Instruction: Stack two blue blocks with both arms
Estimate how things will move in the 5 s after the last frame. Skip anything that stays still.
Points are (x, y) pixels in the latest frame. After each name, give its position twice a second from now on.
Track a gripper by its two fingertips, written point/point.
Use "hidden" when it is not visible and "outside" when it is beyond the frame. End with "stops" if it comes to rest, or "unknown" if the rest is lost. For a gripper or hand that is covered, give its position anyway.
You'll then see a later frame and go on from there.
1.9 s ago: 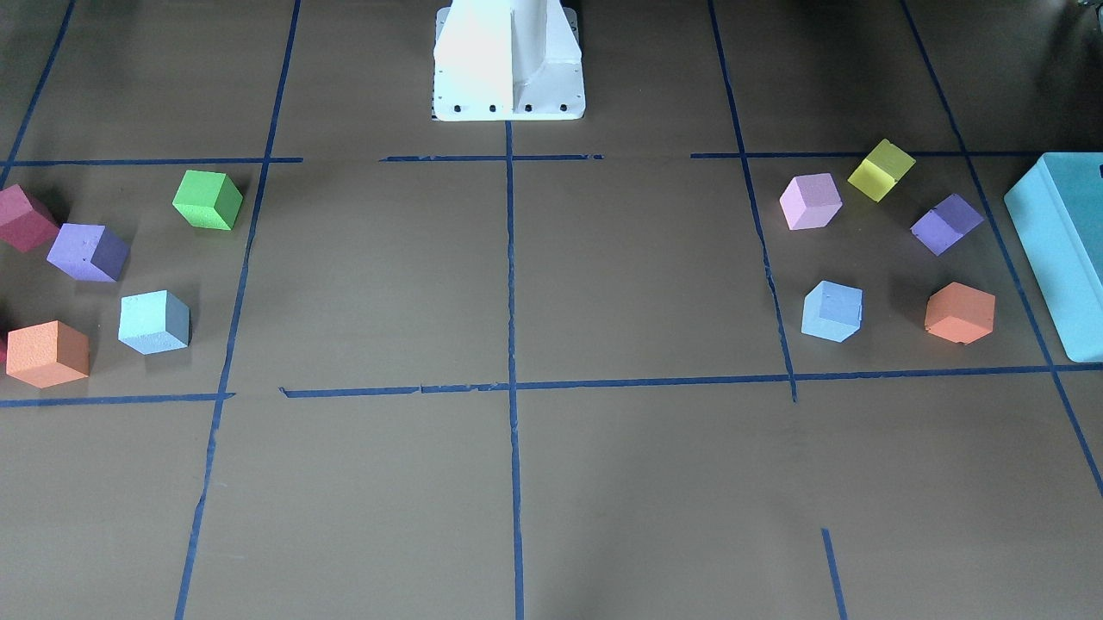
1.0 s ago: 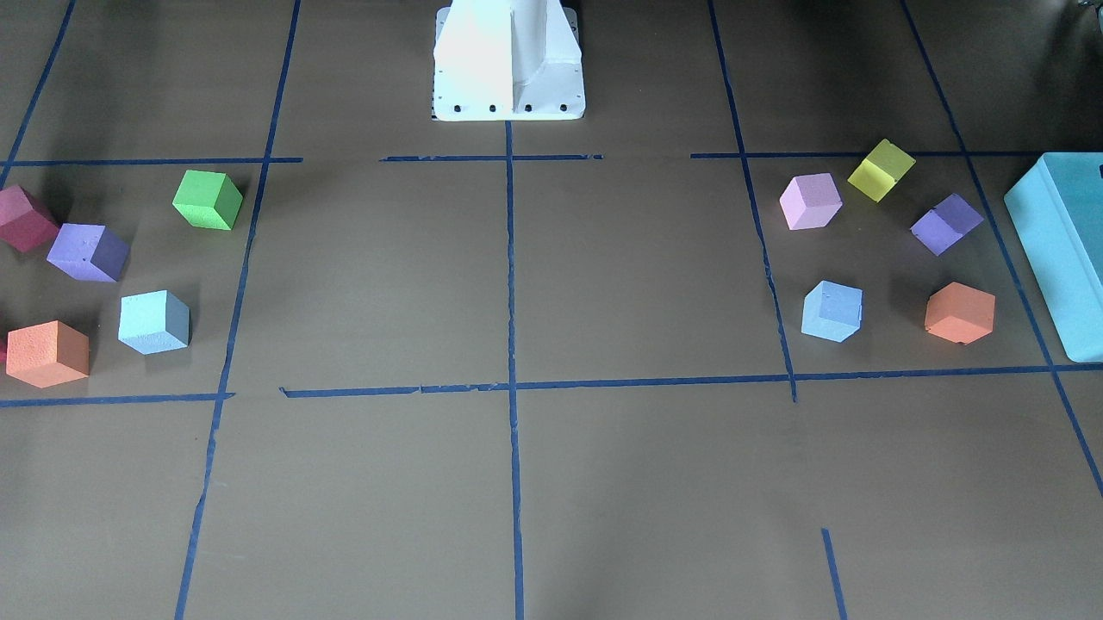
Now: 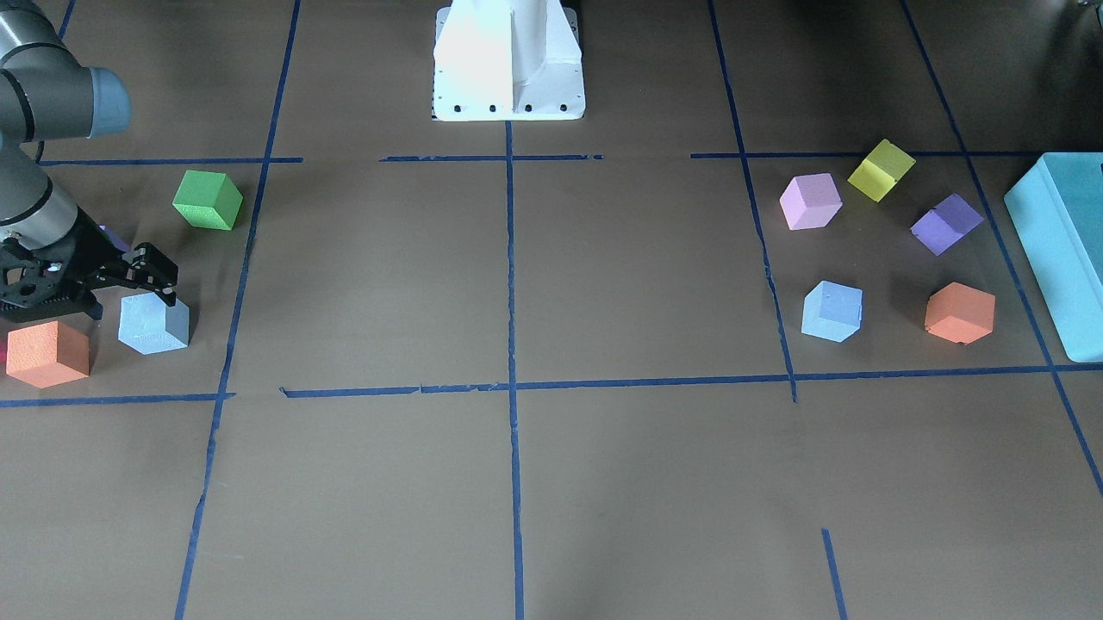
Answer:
light blue block: (153, 322) (162, 325) (171, 329) (260, 328) (393, 321) (468, 315) (510, 312) stops
robot's right gripper: (171, 302)/(102, 315) (177, 306)/(109, 317) (187, 312)/(131, 322) (262, 325)/(222, 330) (463, 313)/(425, 312) (529, 301)/(492, 299) (546, 298)/(486, 295) (525, 294)/(457, 292) (329, 299)/(249, 310) (52, 253)/outside outside

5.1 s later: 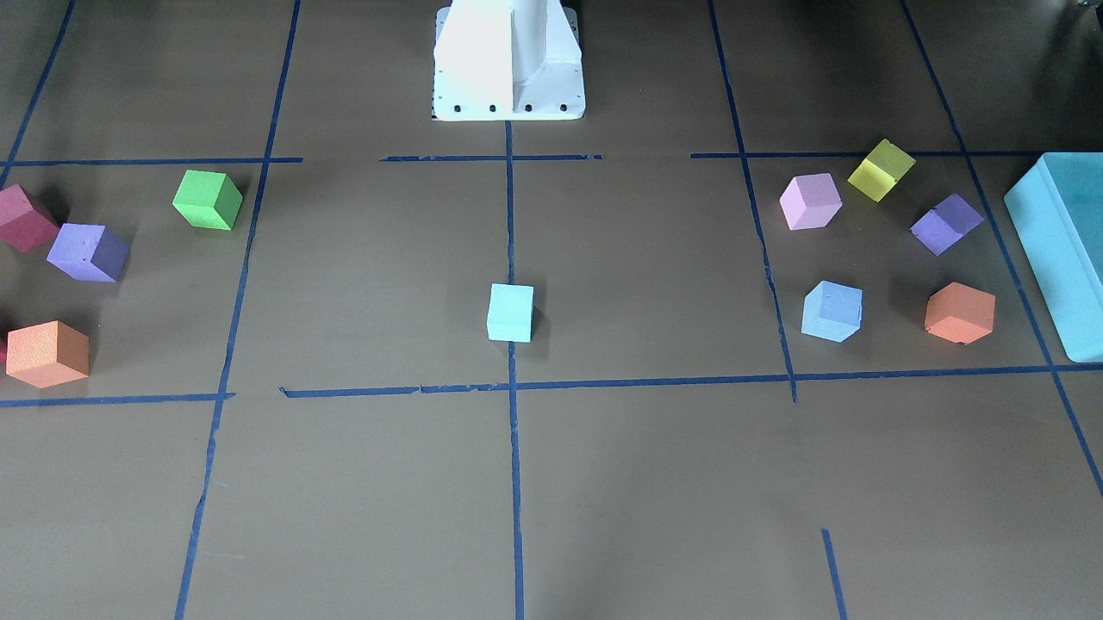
light blue block: (832, 312) (832, 312) (832, 312) (832, 312) (832, 312) (811, 313) (786, 314) (723, 313) (634, 306) (559, 298) (505, 293)
robot's left gripper: outside (1090, 250)/(1023, 231) (959, 271)/(899, 249) (884, 297)/(825, 279) (864, 308)/(807, 290) (855, 320)/(803, 305) (829, 319)/(796, 309) (744, 314)/(708, 307) (595, 317)/(558, 314) (539, 303)/(504, 300) (527, 295)/(491, 291)

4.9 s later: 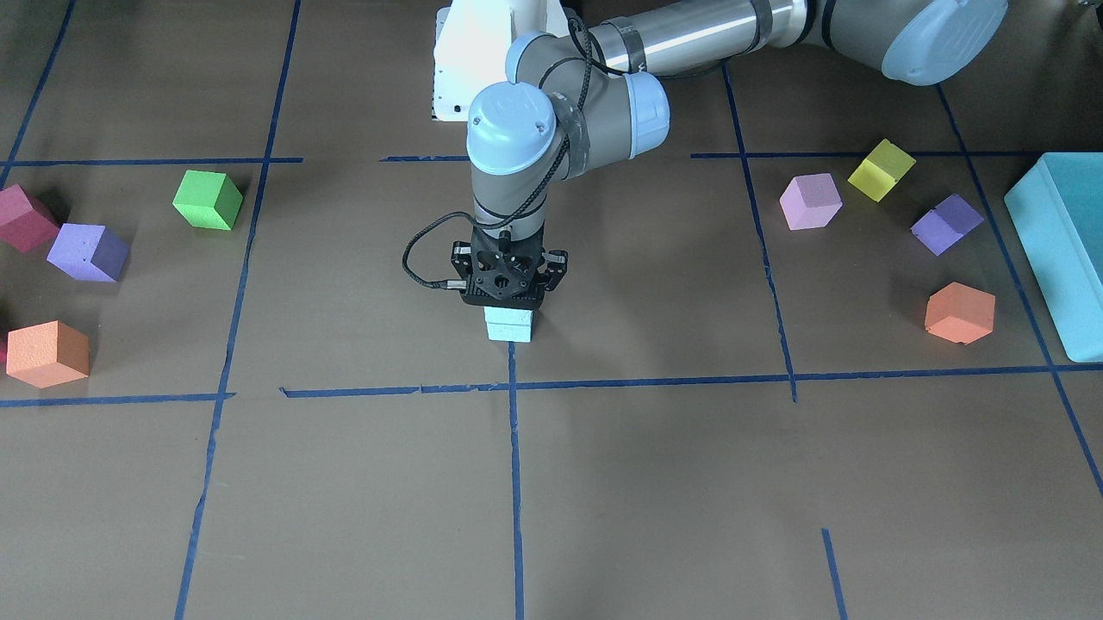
robot's left gripper: (529, 297)/(494, 294) (531, 293)/(487, 289) (546, 288)/(482, 282) (623, 278)/(555, 269) (869, 279)/(798, 260) outside/(1056, 212) outside stops

